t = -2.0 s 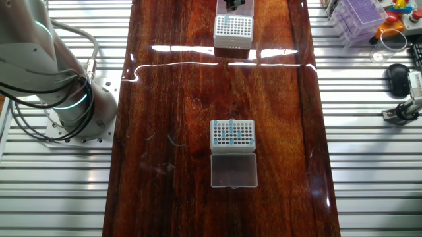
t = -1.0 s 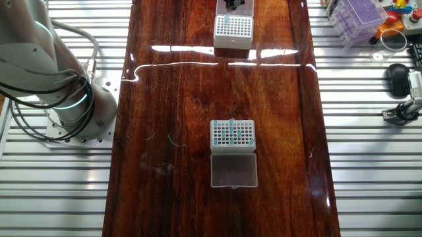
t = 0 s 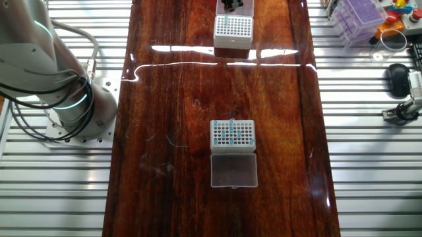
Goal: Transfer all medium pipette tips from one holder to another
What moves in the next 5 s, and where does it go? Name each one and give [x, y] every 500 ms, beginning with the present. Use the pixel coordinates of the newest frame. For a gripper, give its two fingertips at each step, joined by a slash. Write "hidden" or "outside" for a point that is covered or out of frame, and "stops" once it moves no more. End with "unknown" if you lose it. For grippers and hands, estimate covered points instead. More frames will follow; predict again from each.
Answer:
gripper: [227, 12]/[227, 13] [227, 11]/[227, 13] [227, 12]/[227, 13] [228, 14]/[228, 15] [228, 16]/[229, 17] [228, 15]/[229, 19] [229, 20]/[230, 23] [230, 47]/[230, 47] [224, 76]/[224, 76] [222, 81]/[222, 82] [221, 84]/[223, 89]

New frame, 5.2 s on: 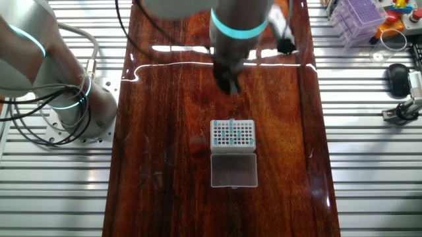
gripper: [221, 84]/[223, 89] [235, 120]/[235, 120] [246, 136]/[246, 136] [242, 126]/[247, 132] [246, 131]/[250, 137] [249, 135]/[253, 141] [249, 136]/[254, 141] [249, 137]/[254, 143] stops

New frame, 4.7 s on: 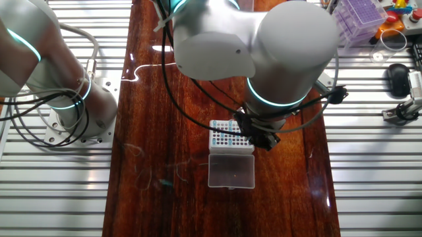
blue pipette tip: [249, 144] [249, 140] [249, 135] [251, 123] [252, 101] [246, 81] [242, 70] [240, 63] [234, 45] [229, 27] [225, 16]
gripper: [250, 140]/[251, 142] [250, 137]/[251, 139] [249, 131]/[251, 133] [252, 123]/[254, 125] [253, 99]/[255, 100] [248, 74]/[249, 76] [243, 64]/[244, 66] [243, 65]/[244, 66] [240, 56]/[241, 57] [231, 24]/[231, 26] [225, 9]/[226, 10]

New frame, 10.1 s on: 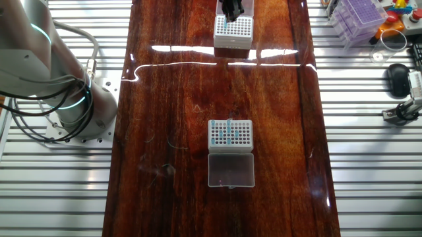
gripper: [227, 16]/[228, 21] [229, 26]/[231, 32] [227, 57]/[227, 57] [221, 69]/[221, 69] [221, 68]/[223, 73] [223, 98]/[225, 104] [226, 123]/[226, 123] [232, 120]/[236, 125] [233, 118]/[237, 123] [230, 119]/[235, 124] [227, 119]/[232, 124]

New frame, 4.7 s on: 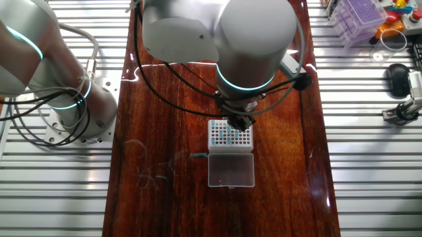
blue pipette tip: [229, 125] [229, 125] [229, 124] [228, 122] [230, 112] [234, 95] [233, 70] [231, 61] [231, 61] [229, 38] [226, 22]
gripper: [228, 119]/[233, 124] [228, 119]/[232, 124] [229, 120]/[230, 122] [229, 117]/[231, 119] [233, 108]/[234, 109] [236, 89]/[237, 90] [235, 61]/[236, 63] [233, 55]/[234, 56] [233, 54]/[234, 56] [229, 29]/[230, 31] [227, 14]/[228, 16]

